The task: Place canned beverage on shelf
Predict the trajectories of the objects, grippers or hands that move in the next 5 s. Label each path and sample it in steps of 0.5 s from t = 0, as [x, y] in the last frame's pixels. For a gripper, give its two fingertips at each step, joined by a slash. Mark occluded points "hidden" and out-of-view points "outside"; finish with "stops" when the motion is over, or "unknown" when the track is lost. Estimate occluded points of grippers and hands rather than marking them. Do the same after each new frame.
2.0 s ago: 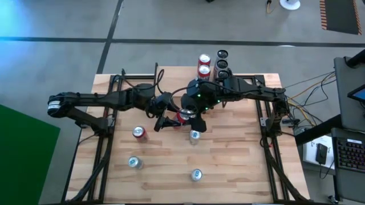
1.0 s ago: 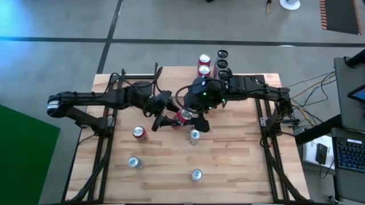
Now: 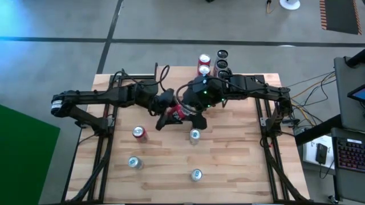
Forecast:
red soda can: [180, 112] [186, 92] [189, 89] [192, 87] [196, 85] [196, 85] [197, 86] [199, 86] [202, 87] stops
robot's left gripper: [184, 110]/[182, 121] [192, 87]/[193, 99] [201, 80]/[203, 90] [200, 79]/[204, 88] [199, 75]/[203, 87] [190, 74]/[194, 86] [182, 81]/[187, 90] [187, 81]/[191, 87] [192, 80]/[196, 86] [181, 84]/[186, 90] [187, 88]/[192, 93]
robot's right gripper: [182, 119]/[181, 104] [200, 90]/[208, 77] [218, 85]/[227, 74] [222, 85]/[232, 73] [222, 85]/[232, 73] [219, 86]/[228, 75] [216, 86]/[226, 75] [216, 87]/[226, 76] [217, 87]/[226, 76] [217, 92]/[226, 81] [213, 97]/[221, 86]

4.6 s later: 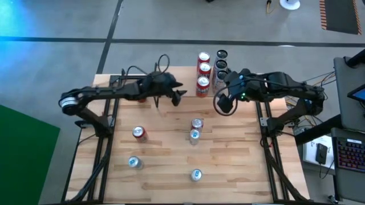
robot's left gripper: [183, 86]/[187, 92] [190, 88]/[195, 94] [196, 89]/[201, 95] [187, 89]/[192, 94] [166, 92]/[172, 97] [146, 108]/[150, 114] [132, 125]/[134, 135] [131, 127]/[133, 141] [140, 128]/[142, 142] [144, 122]/[150, 133] [142, 126]/[138, 139]
robot's right gripper: [216, 95]/[225, 83] [213, 97]/[221, 86] [216, 96]/[224, 85] [214, 94]/[222, 83] [210, 90]/[217, 79] [193, 98]/[200, 89] [178, 119]/[186, 110] [176, 124]/[184, 116] [177, 124]/[185, 115] [183, 121]/[190, 112] [185, 122]/[193, 111]

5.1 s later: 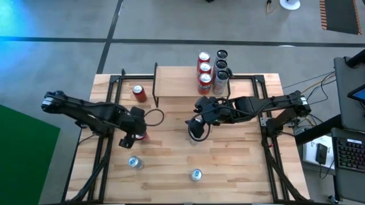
red soda can: [142, 136] [142, 136] [145, 135] [151, 133] stops
robot's left gripper: [143, 127]/[138, 139] [145, 128]/[137, 138] [147, 127]/[140, 138] [152, 125]/[154, 136] [154, 122]/[158, 135] [160, 109]/[162, 124] [147, 102]/[151, 114] [140, 93]/[145, 104] [143, 97]/[147, 105] [147, 106]/[151, 114] [148, 103]/[153, 113]
robot's right gripper: [186, 122]/[193, 112] [187, 122]/[194, 112] [187, 122]/[194, 111] [187, 119]/[194, 109] [187, 118]/[194, 108] [186, 117]/[194, 106] [183, 116]/[190, 105] [183, 115]/[189, 104] [184, 111]/[191, 100] stops

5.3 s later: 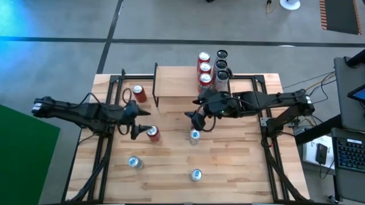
red soda can: [153, 134] [154, 135] [154, 135] [155, 134] [155, 133] [148, 136] [141, 140] [134, 143] [127, 146] [123, 149] [126, 154]
robot's left gripper: [151, 115]/[153, 126] [151, 121]/[153, 133] [154, 121]/[156, 134] [153, 115]/[156, 128] [152, 121]/[153, 134] [153, 125]/[151, 138] [153, 123]/[153, 137] [136, 123]/[144, 133] [124, 132]/[135, 138] [129, 135]/[139, 143] [126, 138]/[135, 147]

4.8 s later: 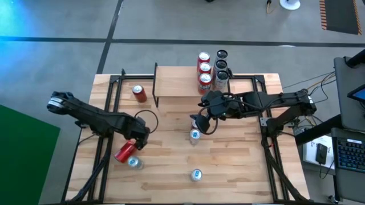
red soda can: [125, 151] [128, 157] [124, 158] [135, 151] [157, 140] [180, 129] [185, 127] stops
red soda can: [140, 94] [140, 94] [140, 94] [140, 94] [140, 94] [140, 94] [140, 94] [140, 94] [140, 94] [139, 94] [137, 87]
robot's left gripper: [131, 133]/[139, 142] [131, 147]/[138, 154] [129, 147]/[136, 155] [132, 143]/[137, 150] [146, 128]/[151, 136] [151, 122]/[155, 127] [134, 97]/[144, 102] [133, 84]/[143, 87] [130, 85]/[143, 89] [134, 90]/[145, 94] [130, 90]/[139, 93]
robot's right gripper: [190, 115]/[197, 105] [192, 120]/[199, 110] [192, 120]/[199, 110] [191, 114]/[199, 105] [189, 105]/[197, 97] [186, 106]/[194, 99] [188, 107]/[196, 99] [203, 102]/[210, 93] [209, 92]/[218, 84] stops

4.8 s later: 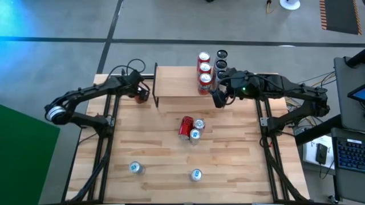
red soda can: [139, 95] [136, 75] [156, 59] [178, 60] [185, 64] [185, 67] stops
robot's left gripper: [133, 92]/[142, 94] [130, 73]/[139, 78] [149, 55]/[158, 61] [171, 55]/[179, 62] [179, 60]/[186, 66] [180, 62]/[188, 69] [177, 62]/[186, 70] [175, 56]/[185, 66] [167, 69]/[178, 80] [158, 101]/[165, 113] [156, 117]/[162, 130]
robot's right gripper: [208, 91]/[217, 83] [208, 91]/[217, 83] [212, 93]/[221, 85] [218, 95]/[228, 88] [222, 93]/[232, 86] [222, 96]/[232, 89] [222, 96]/[232, 89] [219, 94]/[229, 88] [212, 103]/[221, 97] [198, 118]/[206, 112] [189, 134]/[199, 129]

